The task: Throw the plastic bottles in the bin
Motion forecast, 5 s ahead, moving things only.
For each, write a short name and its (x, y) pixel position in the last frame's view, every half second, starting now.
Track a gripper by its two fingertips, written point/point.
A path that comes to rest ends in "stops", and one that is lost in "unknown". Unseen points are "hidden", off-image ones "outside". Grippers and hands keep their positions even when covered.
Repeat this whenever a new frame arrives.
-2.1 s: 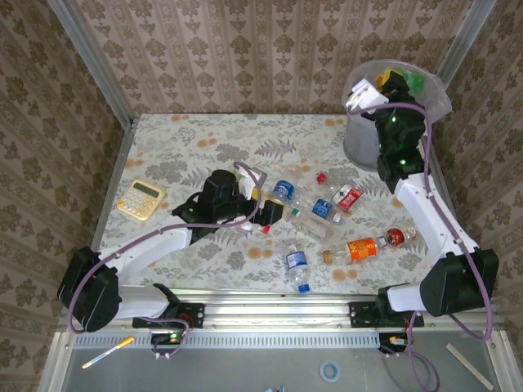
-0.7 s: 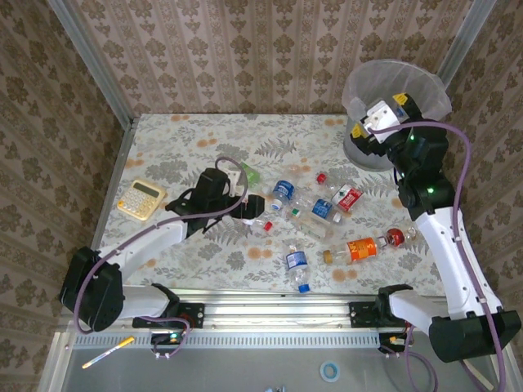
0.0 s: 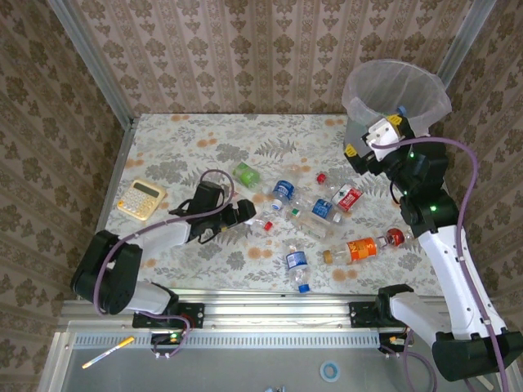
white-label bottle with red cap: (240, 211) (240, 211) (240, 211) (241, 210) (239, 205) (244, 192) (261, 190) (280, 189) (294, 190) (301, 193) (303, 194)
robot's left gripper: (231, 221)/(253, 211) (234, 221)/(250, 208) (235, 219)/(248, 207) (243, 214)/(253, 206) (243, 211)/(248, 207) (242, 204)/(248, 203) (259, 201)/(264, 204) (276, 201)/(281, 205) (290, 204)/(294, 208) (295, 207)/(298, 212) (298, 208)/(301, 213)
robot's right gripper: (351, 144)/(384, 120) (332, 170)/(361, 146) (328, 179)/(356, 155) (327, 182)/(354, 158) (320, 188)/(347, 163) (311, 196)/(335, 172) (304, 200)/(326, 177) (296, 199)/(314, 178) (294, 198)/(312, 177) (292, 195)/(309, 175) (294, 191)/(306, 177)

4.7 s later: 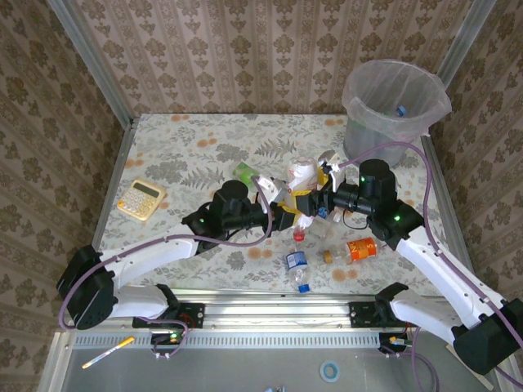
white-label bottle with red cap: (302, 194) (304, 194) (305, 194) (323, 176) (342, 156) (368, 122) (386, 94) (382, 67) (381, 46) (381, 25) (380, 12)
robot's left gripper: (296, 208)/(299, 213) (299, 209)/(302, 214) (297, 205)/(305, 217) (285, 192)/(301, 213) (273, 189)/(291, 208) (269, 190)/(288, 207) (269, 190)/(287, 206) (267, 188)/(285, 204) (264, 189)/(282, 203) stops
robot's right gripper: (292, 193)/(308, 176) (294, 190)/(304, 178) (296, 188)/(301, 182) (306, 178)/(311, 173) (335, 151)/(343, 146) (362, 122)/(372, 118) (379, 92)/(391, 89) (375, 66)/(387, 62) (372, 40)/(384, 36) (372, 31)/(383, 26) (382, 7)/(394, 3)

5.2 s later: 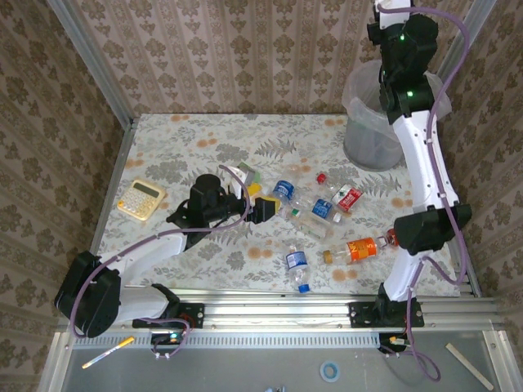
orange-label bottle: (354, 251) (354, 251) (354, 251) (354, 251) (354, 251) (354, 251) (356, 246) (360, 239) (358, 227) (348, 209) (346, 193)
small clear bottle with red label: (400, 236) (400, 236) (400, 236) (400, 236) hidden (400, 236) (401, 233) (403, 228) (404, 225) hidden hidden
robot's left gripper: (261, 187)/(278, 201) (258, 189)/(275, 202) (243, 196)/(264, 202) (244, 201)/(267, 204) (252, 208)/(275, 211) (259, 215)/(282, 220) (259, 214)/(281, 220) (257, 214)/(279, 220) (256, 212)/(277, 218) (257, 208)/(278, 214) (253, 195)/(273, 204)
robot's right gripper: outside (384, 0)/outside (356, 34)/(401, 22) (336, 144)/(365, 145) (328, 219)/(354, 224) (340, 246)/(366, 261) (341, 243)/(365, 262) (350, 244)/(361, 254) (344, 233)/(355, 242) (335, 212)/(347, 219) (334, 197)/(347, 201)

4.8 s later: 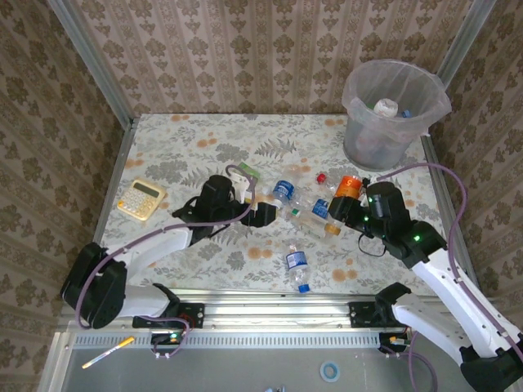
orange-label bottle: (344, 201) (350, 182) (355, 162) (365, 134) (382, 104) (386, 80) (389, 79) (390, 94) (389, 101) stops
robot's left gripper: (256, 203)/(276, 210) (247, 183)/(268, 196) (243, 178)/(264, 194) (244, 177)/(265, 193) (246, 173)/(268, 187) (247, 168)/(268, 181) (248, 167)/(268, 178) (249, 165)/(269, 176) (240, 175)/(262, 180) (234, 187)/(257, 181) (235, 191)/(261, 184)
robot's right gripper: (332, 204)/(345, 210) (338, 187)/(353, 189) (341, 169)/(358, 169) (354, 145)/(373, 144) (367, 112)/(389, 111) (366, 87)/(390, 83) (405, 57)/(432, 55) (390, 87)/(431, 84) (381, 105)/(422, 103) (356, 135)/(392, 130) (346, 155)/(380, 147)

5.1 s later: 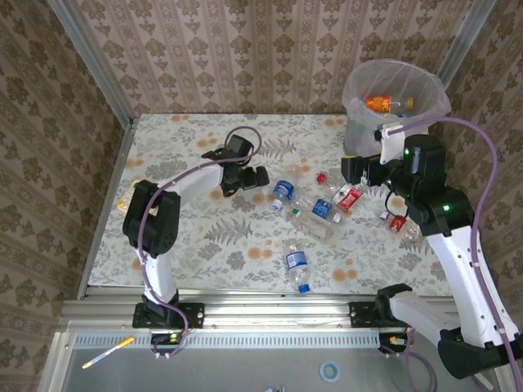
clear bottle with lime label: (249, 176) (251, 176) (248, 176) (247, 176) (247, 175) (247, 175) (248, 175) (246, 175) (243, 174) (253, 169) (270, 165)
robot's left gripper: (237, 189)/(263, 182) (237, 184)/(263, 179) (235, 186)/(255, 186) (232, 193)/(247, 193) (236, 185)/(249, 186) (233, 181)/(254, 185) (231, 186)/(254, 191) (236, 179)/(250, 183) (234, 184)/(247, 187) (243, 171)/(256, 177) (259, 168)/(271, 177)
robot's right gripper: (346, 158)/(380, 150) (346, 164)/(379, 155) (341, 172)/(372, 162) (338, 174)/(370, 164) (337, 175)/(368, 166) (337, 176)/(367, 168) (336, 177)/(366, 169) (335, 178)/(365, 171) (334, 181)/(364, 174) (332, 183)/(361, 178) (330, 183)/(357, 179)

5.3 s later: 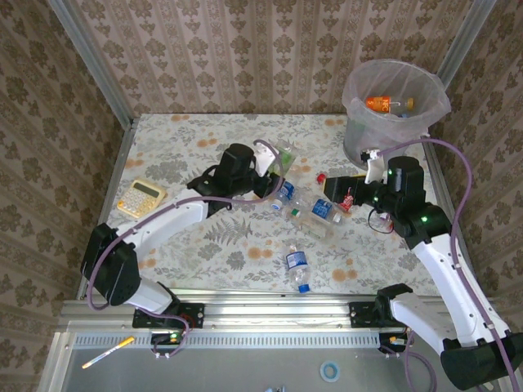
clear bottle with lime label: (280, 163) (303, 166) (312, 174) (316, 176) (317, 176) (341, 156) (372, 131) (388, 114) hidden hidden hidden
robot's left gripper: (269, 167)/(282, 177) (293, 170)/(304, 182) (304, 178)/(314, 191) (308, 178)/(318, 191) (309, 178)/(319, 191) (308, 171)/(326, 195) (270, 163)/(292, 175) (264, 172)/(286, 178) (261, 170)/(283, 175) (259, 174)/(280, 178) (256, 181)/(278, 183)
robot's right gripper: (325, 181)/(350, 178) (314, 176)/(335, 176) (311, 171)/(331, 173) (313, 166)/(325, 169) (314, 166)/(324, 169) (316, 168)/(325, 171) (357, 137)/(376, 133) (373, 111)/(398, 103) (379, 83)/(404, 75) (385, 81)/(427, 75) (383, 101)/(426, 97)

